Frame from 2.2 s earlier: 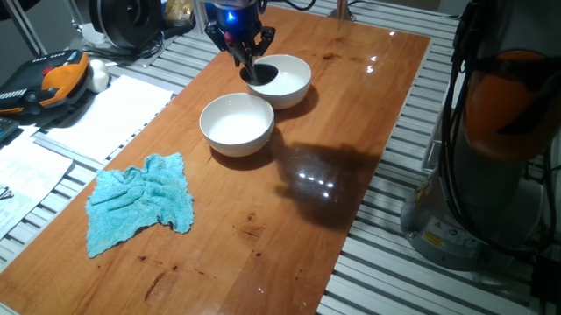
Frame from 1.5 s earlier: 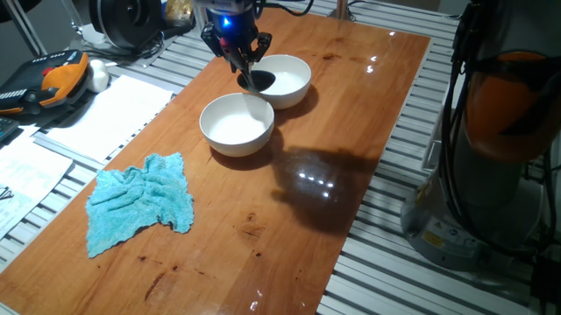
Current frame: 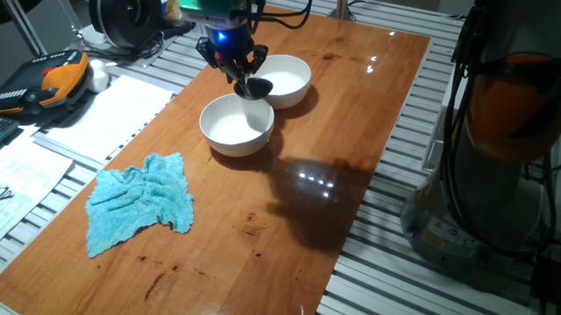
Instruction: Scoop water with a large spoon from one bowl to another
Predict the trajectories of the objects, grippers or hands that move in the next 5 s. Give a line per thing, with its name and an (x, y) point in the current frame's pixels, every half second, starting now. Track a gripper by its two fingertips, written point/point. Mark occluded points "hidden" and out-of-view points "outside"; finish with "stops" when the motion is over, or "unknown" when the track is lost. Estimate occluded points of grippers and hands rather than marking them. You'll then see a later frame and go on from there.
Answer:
black ladle with red tip: (245, 81) (245, 81) (245, 80) (245, 80) (244, 80) (244, 81) (242, 86) (239, 95) (237, 102) (235, 108) (234, 114)
gripper: (232, 78)/(242, 80) (232, 79)/(242, 80) (232, 79)/(242, 80) (232, 78)/(242, 80) (232, 78)/(242, 80) (232, 78)/(242, 80) (228, 84)/(238, 85) (224, 91)/(234, 93) (222, 100)/(232, 102) (220, 107)/(231, 108) (220, 115)/(230, 115)

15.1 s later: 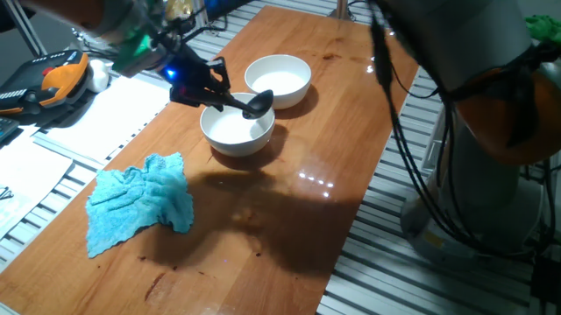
black ladle with red tip: (237, 101) (239, 94) (240, 85) (247, 76) (252, 71) (253, 69) (254, 67) (254, 62) (255, 62) (260, 66) (260, 70)
gripper: (221, 104)/(230, 100) (225, 93)/(234, 90) (230, 83)/(241, 81) (238, 73)/(248, 71) (246, 67)/(256, 65) (249, 67)/(259, 65) (249, 69)/(258, 67) (247, 71)/(257, 70) (250, 70)/(259, 69) (251, 72)/(261, 71) (247, 77)/(256, 77)

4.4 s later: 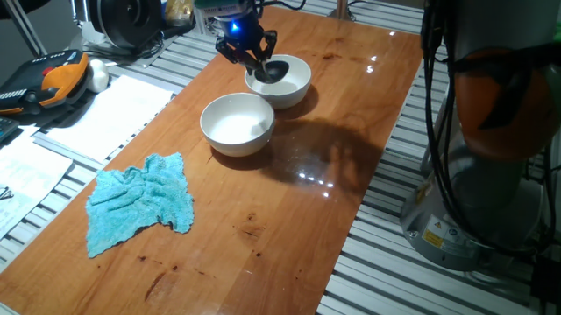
black ladle with red tip: (260, 66) (260, 69) (259, 73) (259, 76) (257, 77) stops
gripper: (251, 71)/(261, 70) (248, 76)/(257, 76) (247, 77)/(256, 77) (246, 79)/(255, 79) (241, 82)/(249, 84) (241, 81)/(249, 83) (238, 81)/(245, 84) stops

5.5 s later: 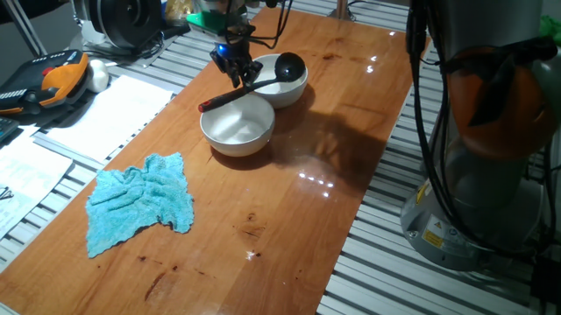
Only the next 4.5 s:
gripper: (237, 85)/(246, 89) (237, 80)/(247, 84) (244, 76)/(245, 76) (232, 74)/(232, 74) (222, 81)/(222, 81) stops

